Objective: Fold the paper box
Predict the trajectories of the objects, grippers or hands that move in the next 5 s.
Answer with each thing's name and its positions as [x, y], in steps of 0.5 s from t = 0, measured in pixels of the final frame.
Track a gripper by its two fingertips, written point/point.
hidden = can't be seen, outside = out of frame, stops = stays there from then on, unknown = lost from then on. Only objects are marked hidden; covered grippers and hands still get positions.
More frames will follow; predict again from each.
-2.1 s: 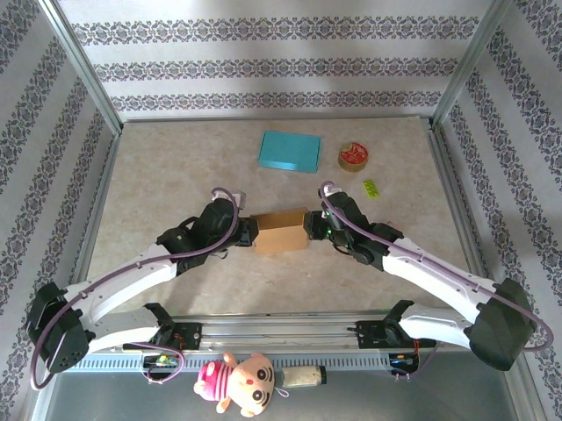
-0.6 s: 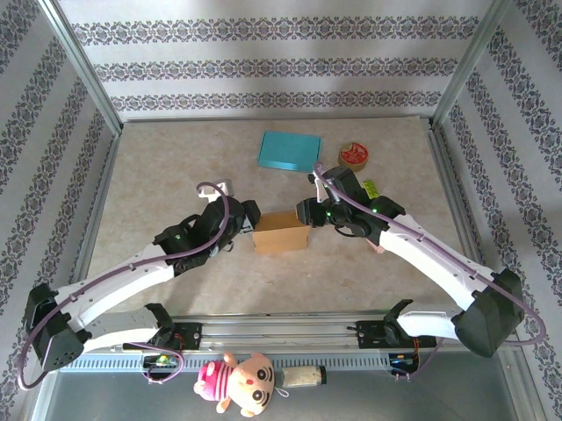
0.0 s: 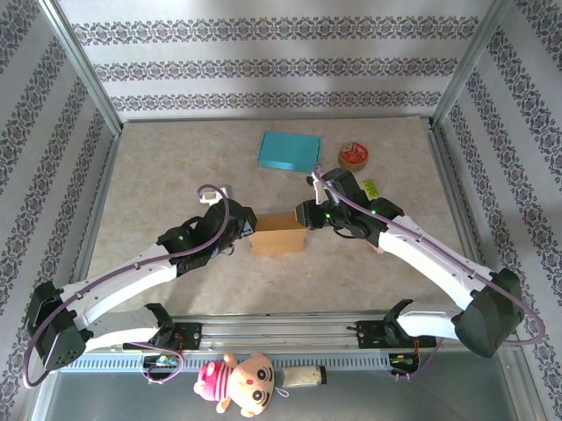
robot's left gripper: [247, 216]/[251, 215] [245, 221]/[252, 218] [237, 217]/[253, 213] [247, 220]/[253, 219] [247, 223]/[256, 221] [248, 223]/[256, 222] [246, 227]/[259, 224] [247, 223]/[254, 221] [255, 229]/[256, 228] [241, 240]/[251, 238] [246, 216]/[264, 211]
robot's right gripper: [298, 213]/[305, 211] [296, 217]/[306, 215] [304, 200]/[316, 201] [307, 218]/[312, 218] [308, 219]/[314, 219] [309, 223]/[317, 223] [307, 221]/[318, 220] [308, 216]/[319, 216] [311, 222]/[318, 221] [310, 219]/[320, 218] [306, 211]/[321, 211]

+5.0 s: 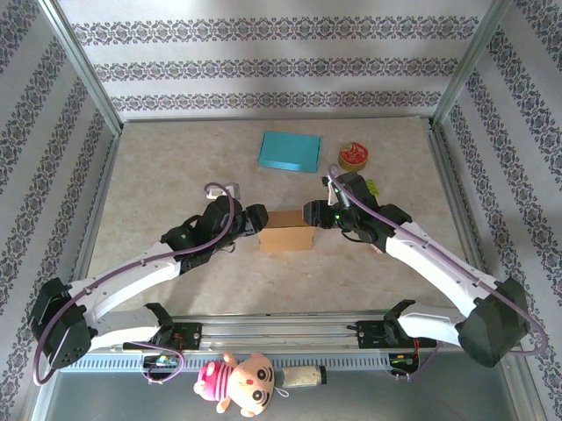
brown cardboard box: [286, 231] [281, 223] [279, 220] [278, 223] [273, 225] [268, 227] [248, 209] [221, 172] [218, 155] stops
robot's left gripper: [246, 216]/[264, 212] [256, 221]/[260, 219] [252, 209]/[253, 208] [254, 245]/[265, 244] [248, 254]/[269, 251] [261, 250]/[272, 246] [219, 209]/[229, 203] [193, 171]/[203, 166] [194, 152]/[206, 146] [190, 147]/[207, 140] [177, 143]/[204, 136]
robot's right gripper: [306, 212]/[320, 211] [305, 215]/[311, 215] [298, 200]/[303, 200] [305, 238]/[317, 237] [302, 247]/[326, 247] [297, 246]/[310, 248] [256, 201]/[267, 203] [228, 157]/[238, 160] [229, 150]/[242, 155] [231, 130]/[252, 135] [263, 118]/[293, 114]

